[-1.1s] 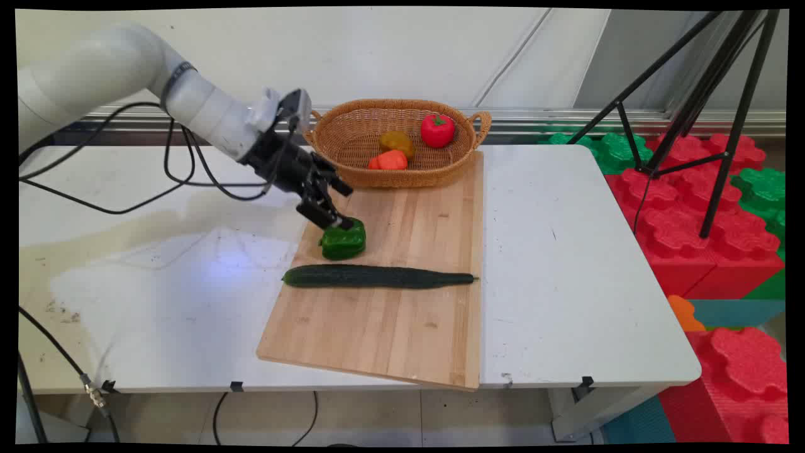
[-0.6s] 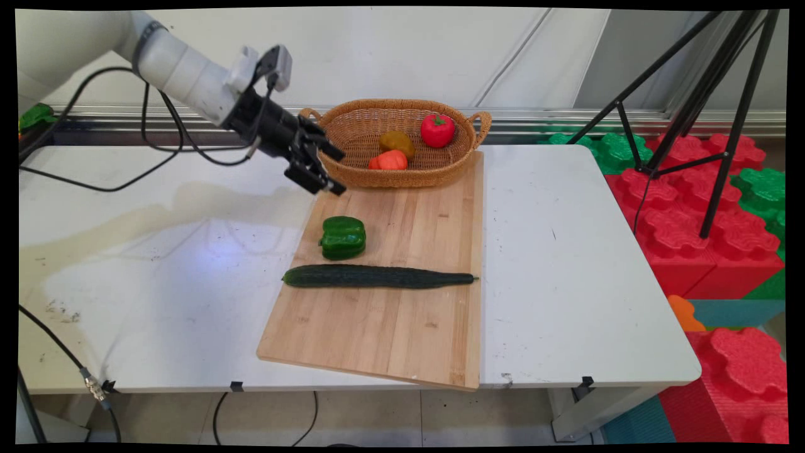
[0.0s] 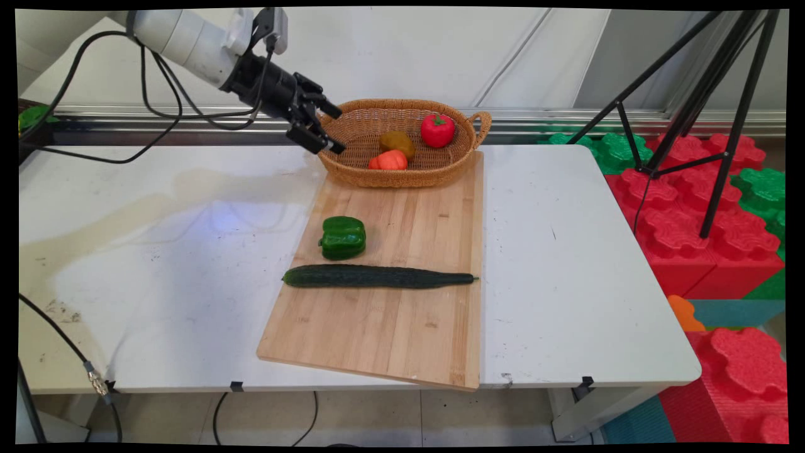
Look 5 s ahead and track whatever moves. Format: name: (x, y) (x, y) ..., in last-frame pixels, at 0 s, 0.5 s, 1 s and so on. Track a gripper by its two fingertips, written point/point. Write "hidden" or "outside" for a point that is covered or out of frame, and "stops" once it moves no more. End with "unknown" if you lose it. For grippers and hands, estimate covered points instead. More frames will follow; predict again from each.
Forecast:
yellow-brown potato: (398, 146) (398, 146) (398, 146) (398, 146) (398, 146) (398, 146) (398, 146) (399, 143) (389, 134) (379, 125) (368, 123)
black robot gripper: (342, 150)/(340, 115) (353, 139)/(351, 101) (363, 141)/(363, 103) (371, 147)/(374, 109) (379, 151)/(385, 113) (378, 156)/(395, 121) (379, 158)/(399, 128) (383, 150)/(398, 129) (375, 143)/(385, 120) (367, 135)/(373, 110) (358, 135)/(361, 108)

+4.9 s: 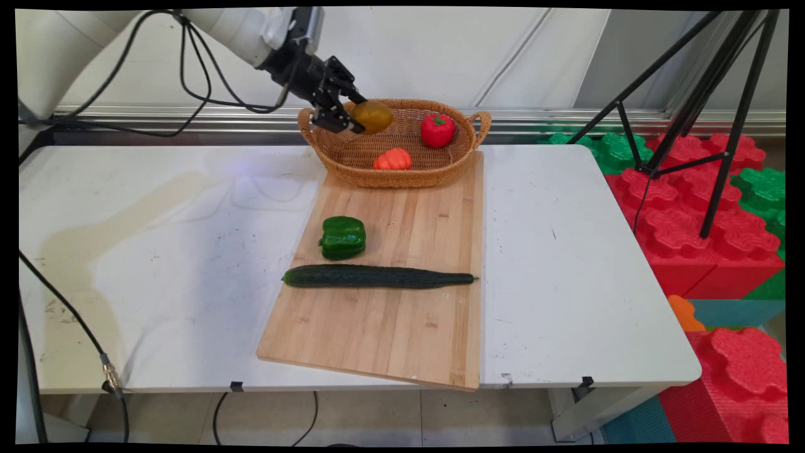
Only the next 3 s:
yellow-brown potato: (371, 118) (361, 137) (355, 157) (374, 185) (394, 212) (411, 234) (419, 245)
black robot gripper: (361, 130)/(364, 103) (350, 148)/(354, 121) (343, 169)/(348, 140) (362, 197)/(367, 168) (381, 224)/(386, 196) (397, 246)/(403, 217) (402, 258)/(409, 223)

